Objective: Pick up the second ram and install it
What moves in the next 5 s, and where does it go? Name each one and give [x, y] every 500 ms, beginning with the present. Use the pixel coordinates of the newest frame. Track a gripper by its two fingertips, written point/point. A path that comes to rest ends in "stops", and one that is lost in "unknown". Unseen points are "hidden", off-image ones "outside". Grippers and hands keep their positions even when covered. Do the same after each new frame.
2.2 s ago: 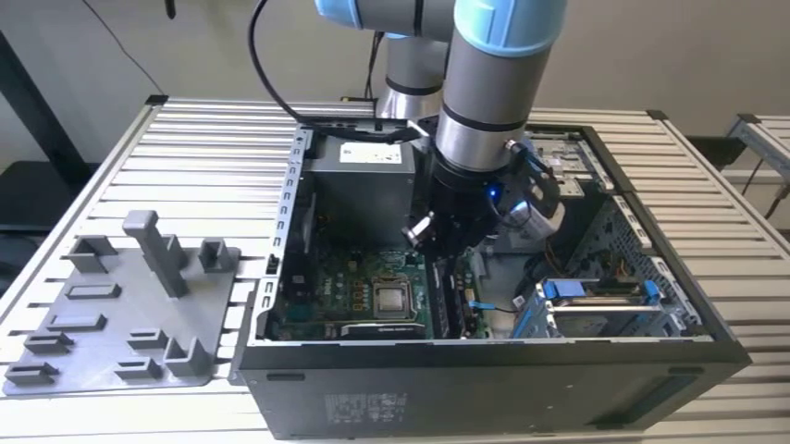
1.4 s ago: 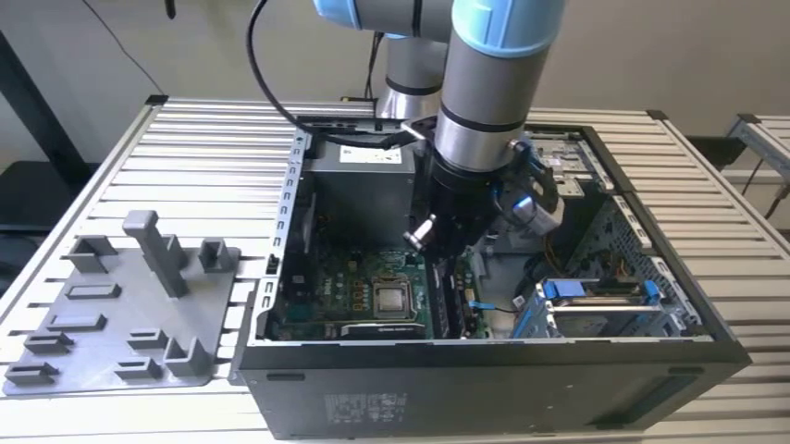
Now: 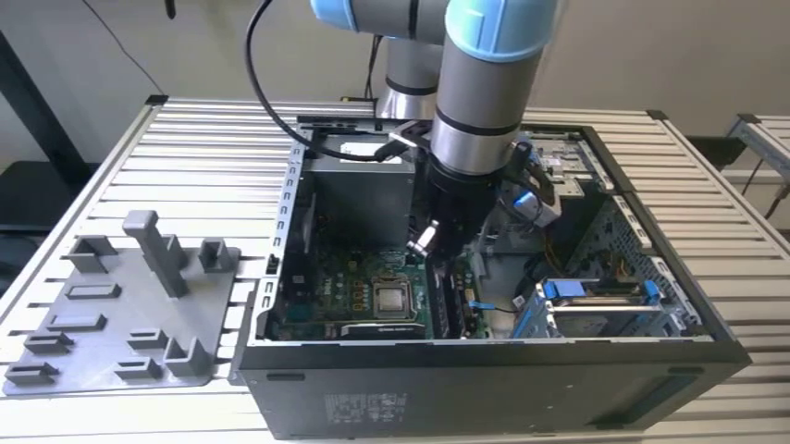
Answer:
gripper: [444, 271]/[444, 271] [441, 272]/[441, 272] [440, 273]/[439, 273] [437, 273]/[437, 273] [434, 274]/[434, 274] stops

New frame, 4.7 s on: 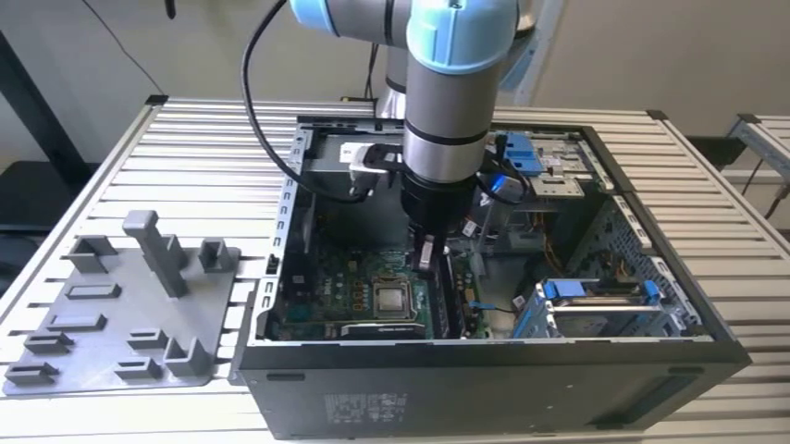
gripper: [427, 274]/[427, 275] [430, 274]/[430, 275] [434, 275]/[434, 275] [438, 275]/[438, 275] [440, 275]/[440, 276] [440, 278]/[440, 279] [440, 277]/[440, 277] [442, 267]/[442, 267] [445, 255]/[445, 256] [448, 243]/[448, 244] [449, 242]/[449, 242]

